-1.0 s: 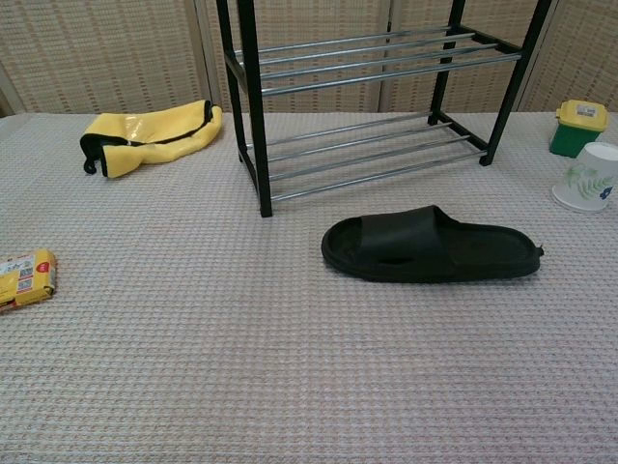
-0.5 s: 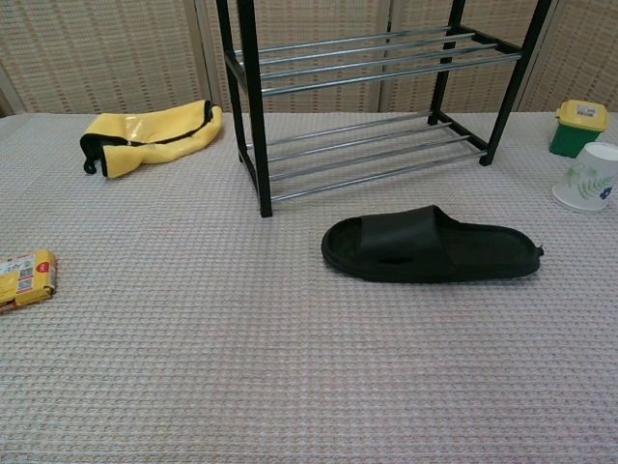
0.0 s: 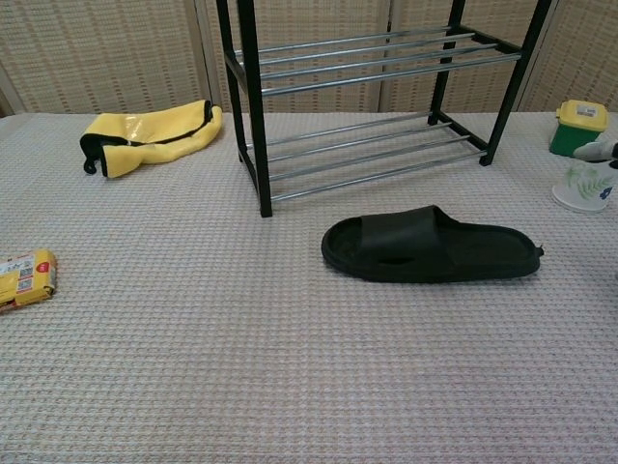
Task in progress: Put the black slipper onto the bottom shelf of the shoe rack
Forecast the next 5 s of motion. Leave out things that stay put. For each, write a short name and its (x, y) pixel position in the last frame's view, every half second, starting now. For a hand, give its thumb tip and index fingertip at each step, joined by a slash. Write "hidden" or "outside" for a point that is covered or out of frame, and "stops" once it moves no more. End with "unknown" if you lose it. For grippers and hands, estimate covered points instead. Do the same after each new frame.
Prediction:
black slipper: (430, 247) (430, 247) (426, 241) (425, 203) (415, 152) (369, 142) (354, 157) (351, 160) (351, 161) (349, 162) (339, 166)
right robot hand: (616, 240)/(575, 154) (481, 270)/(449, 185) (462, 269)/(437, 193) (457, 236)/(445, 172) (441, 185)/(444, 126) (387, 171)/(396, 120) (364, 177)/(375, 118) (386, 177)/(390, 112) (426, 193)/(422, 128) (410, 207)/(404, 145) (399, 221)/(390, 155)

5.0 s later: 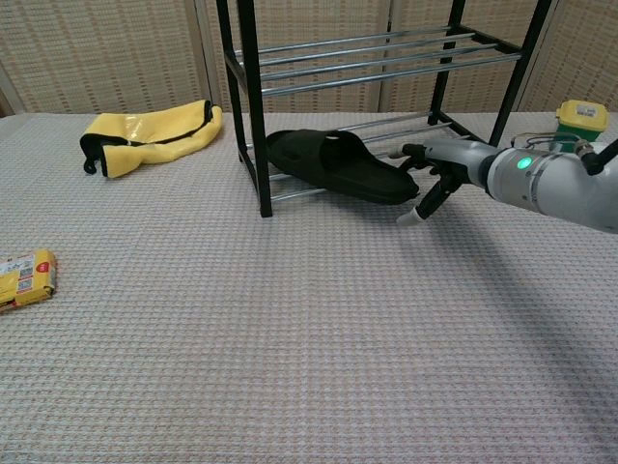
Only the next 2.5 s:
black slipper: (338, 166) (328, 171) (324, 171) (322, 171) (312, 164) (313, 164)
right robot hand: (398, 222)/(389, 156) (377, 228)/(366, 158) (371, 218)/(362, 143) (369, 214)/(361, 132) (352, 205)/(348, 125) (363, 200)/(357, 115)

